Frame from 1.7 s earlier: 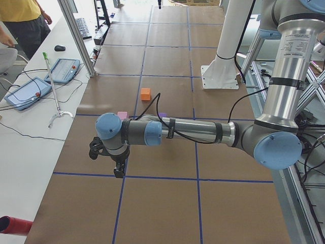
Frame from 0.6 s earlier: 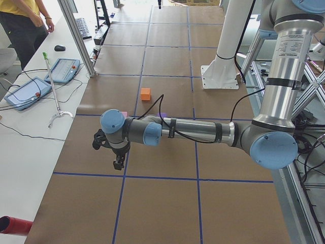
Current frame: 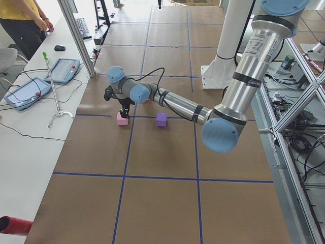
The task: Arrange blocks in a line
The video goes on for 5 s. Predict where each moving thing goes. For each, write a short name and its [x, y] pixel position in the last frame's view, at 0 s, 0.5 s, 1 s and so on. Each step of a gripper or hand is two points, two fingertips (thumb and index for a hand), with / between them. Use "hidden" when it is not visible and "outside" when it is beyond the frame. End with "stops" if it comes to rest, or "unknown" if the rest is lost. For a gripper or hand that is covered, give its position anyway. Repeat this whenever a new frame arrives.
orange block: [146, 94] [146, 94] [146, 94] [146, 94] [146, 94] [146, 94] [144, 91] [144, 99] [143, 109] [142, 115] [141, 116]
human hand on the left: [47, 28]/[44, 32] [45, 37]/[42, 41] [43, 43]/[41, 47] [43, 42]/[41, 46] [44, 40]/[41, 44] [53, 25]/[51, 28] [51, 29]/[49, 33] outside outside outside outside
human hand on the right: [49, 29]/[51, 33] [43, 27]/[45, 30] [40, 25]/[43, 28] [47, 24]/[52, 26] [52, 22]/[60, 23] [54, 22]/[60, 24] [52, 21]/[58, 23] [44, 25]/[49, 29] [34, 32]/[38, 35] [33, 32]/[36, 35] [39, 26]/[42, 29]
robot's left gripper: [128, 118]/[133, 106] [138, 92]/[142, 82] [143, 92]/[145, 83] [145, 94]/[147, 85] [145, 97]/[147, 88] [145, 100]/[146, 91] [145, 97]/[146, 91] [139, 95]/[140, 89] [141, 115]/[143, 109] [140, 120]/[142, 114] [138, 123]/[140, 116]

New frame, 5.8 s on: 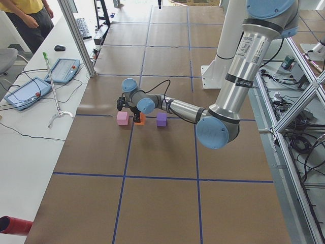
human hand on the left: [38, 24]/[35, 28] [24, 27]/[22, 30] [11, 30]/[9, 33] outside outside outside outside [6, 42]/[4, 45] [6, 48]/[4, 51] [8, 53]/[5, 55] [12, 52]/[10, 55]
human hand on the right: [49, 16]/[51, 18] [45, 20]/[48, 23] [41, 25]/[44, 28] [33, 29]/[37, 32] [23, 33]/[28, 36] [23, 36]/[28, 39] [33, 39]/[38, 41] [41, 41]/[46, 43] [45, 42]/[51, 43] [46, 42]/[52, 42] [39, 40]/[45, 41]
robot's left gripper: [139, 123]/[140, 116] [141, 123]/[142, 117] [142, 123]/[143, 117] [141, 125]/[143, 114] [137, 116]/[140, 104] [131, 110]/[134, 97] [130, 112]/[134, 100] [126, 124]/[133, 111] [120, 148]/[127, 134] [119, 166]/[126, 149] [121, 175]/[129, 157]

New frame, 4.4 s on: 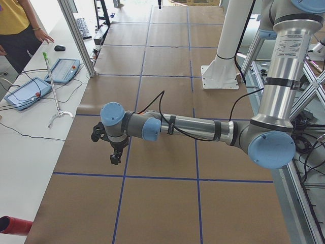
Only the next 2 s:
human hand on the left: [7, 53]/[4, 55] [11, 52]/[9, 55] [16, 52]/[13, 55] [21, 48]/[18, 52] [24, 45]/[22, 49]
human hand on the right: [47, 43]/[54, 42] [40, 41]/[47, 42] [33, 39]/[40, 41] [38, 34]/[45, 36] [45, 29]/[51, 33]
robot's left gripper: [119, 162]/[126, 145] [120, 173]/[128, 156] [123, 177]/[130, 159] stops

